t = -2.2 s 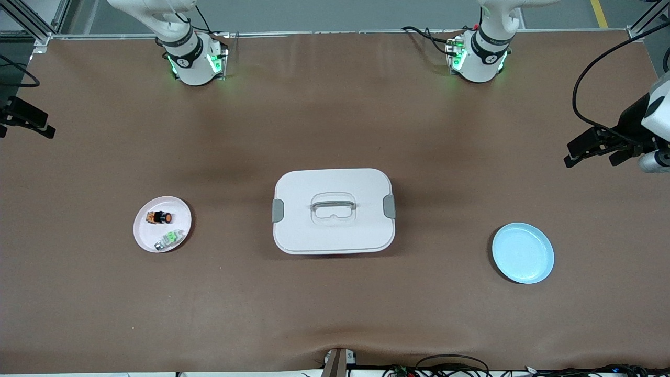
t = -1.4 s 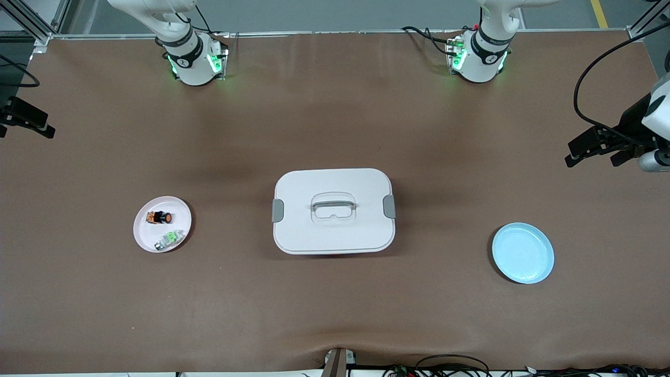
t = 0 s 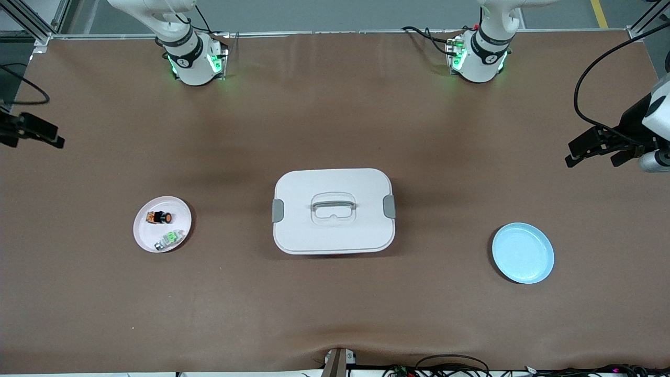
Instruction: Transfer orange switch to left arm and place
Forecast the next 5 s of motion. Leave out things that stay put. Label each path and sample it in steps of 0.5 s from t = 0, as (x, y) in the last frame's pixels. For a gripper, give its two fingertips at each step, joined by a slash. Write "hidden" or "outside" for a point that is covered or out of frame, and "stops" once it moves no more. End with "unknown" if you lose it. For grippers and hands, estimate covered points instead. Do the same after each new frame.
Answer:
robot's right gripper: (18, 143)/(61, 144) (54, 178)/(92, 178) (80, 199)/(115, 199) (107, 215)/(138, 216) (124, 222)/(153, 222) (132, 224)/(160, 224) (137, 222)/(164, 222) (141, 219)/(167, 220) (143, 218)/(169, 219) (145, 218)/(171, 218) (150, 218)/(169, 219)

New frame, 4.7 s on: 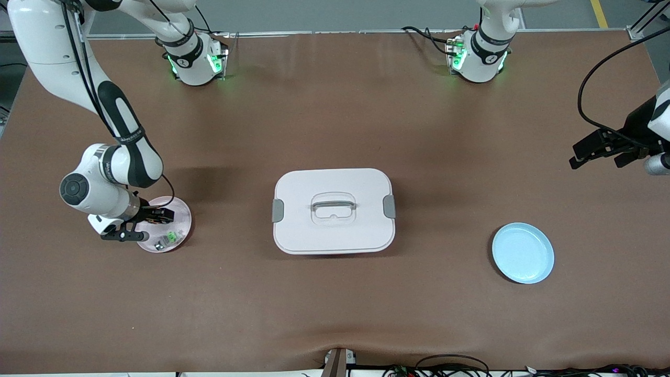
orange and black switch: (159, 218) (161, 216) (179, 202) (198, 187) (224, 171) (279, 154) (338, 152) (370, 152) (386, 145) (394, 137) (400, 129)
robot's left gripper: (573, 166)/(614, 164) (573, 166)/(614, 164) (573, 166)/(614, 164) (573, 166)/(614, 164) (570, 165)/(610, 164) (555, 173)/(575, 173) (525, 179)/(539, 180) (478, 181)/(490, 181) (421, 181)/(438, 180) (397, 176)/(418, 176) (392, 167)/(414, 166)
robot's right gripper: (146, 218)/(170, 219) (152, 216)/(170, 217) (159, 204)/(175, 207) (175, 189)/(188, 196) (227, 166)/(242, 181) (277, 145)/(290, 167) (341, 142)/(350, 168) (375, 148)/(380, 175) (392, 138)/(396, 166) (399, 131)/(402, 160) (405, 123)/(408, 152)

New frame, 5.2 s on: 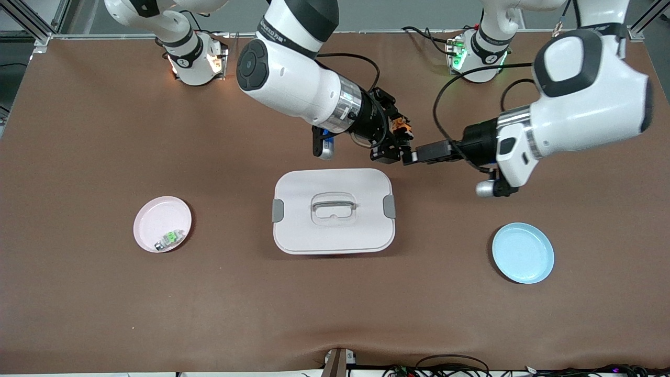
orange and black switch: (401, 128) (395, 148) (395, 154) (401, 146) (402, 148) (406, 153) (410, 157) (411, 160) stops
robot's left gripper: (404, 160)/(425, 160) (425, 140)/(446, 142) (402, 147)/(425, 149) (397, 154)/(420, 156) (391, 149)/(416, 150) (393, 134)/(419, 137) (402, 139)/(420, 140) (403, 141)/(416, 142) (404, 144)/(414, 145) stops
robot's right gripper: (405, 124)/(408, 153) (399, 145)/(399, 174) (400, 147)/(398, 177) (413, 134)/(411, 164) (412, 135)/(408, 167) (416, 131)/(412, 164) (420, 139)/(415, 170) (420, 141)/(416, 172) (419, 143)/(415, 174) (420, 143)/(416, 174) (422, 141)/(414, 182)

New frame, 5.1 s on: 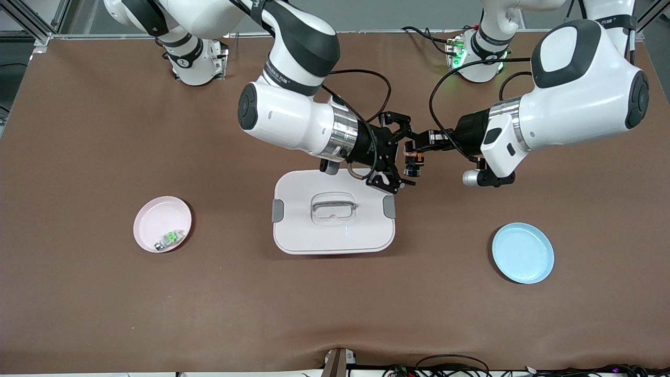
orange and black switch: (414, 163) (432, 171) (451, 178) (533, 197) (579, 206) (573, 229) (551, 243) (529, 248) stops
robot's left gripper: (407, 147)/(416, 147) (413, 151)/(423, 151) (439, 164)/(450, 161) (519, 190)/(526, 182) (571, 203)/(573, 191) (565, 236)/(565, 223) (546, 251)/(545, 239) (523, 255)/(522, 244) (518, 253)/(518, 243) (519, 255)/(519, 242) (528, 271)/(527, 242)
robot's right gripper: (422, 140)/(414, 182) (419, 143)/(411, 185) (383, 153)/(385, 193) (313, 160)/(331, 192) (230, 172)/(257, 189) (157, 192)/(191, 190) (89, 219)/(130, 216) (59, 217)/(102, 218) (44, 215)/(86, 217) (17, 203)/(62, 206) (14, 185)/(58, 189)

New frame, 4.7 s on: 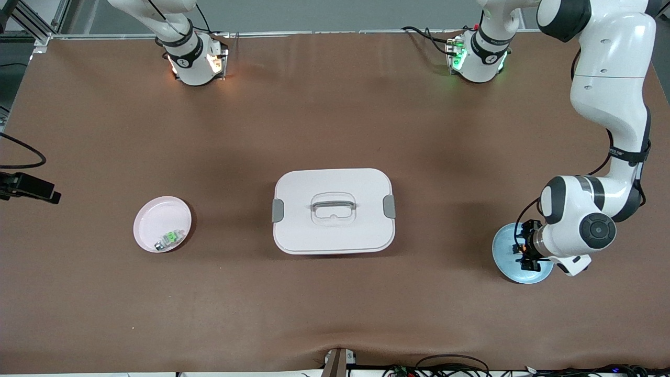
robot's left gripper: (520, 260)/(520, 238) (535, 270)/(537, 240) (555, 247)/(570, 219) (573, 232)/(600, 210) (575, 206)/(611, 194) (568, 198)/(607, 191) (582, 162)/(624, 157) (591, 160)/(637, 156) (571, 172)/(615, 170) (577, 158)/(622, 156) (576, 152)/(620, 152)
robot's right gripper: (12, 195)/(57, 198) (17, 182)/(60, 186) (30, 159)/(71, 163) (27, 155)/(69, 159) (29, 154)/(70, 157) (27, 149)/(68, 152) (22, 146)/(64, 151) (23, 143)/(65, 147) (19, 140)/(61, 145) stops

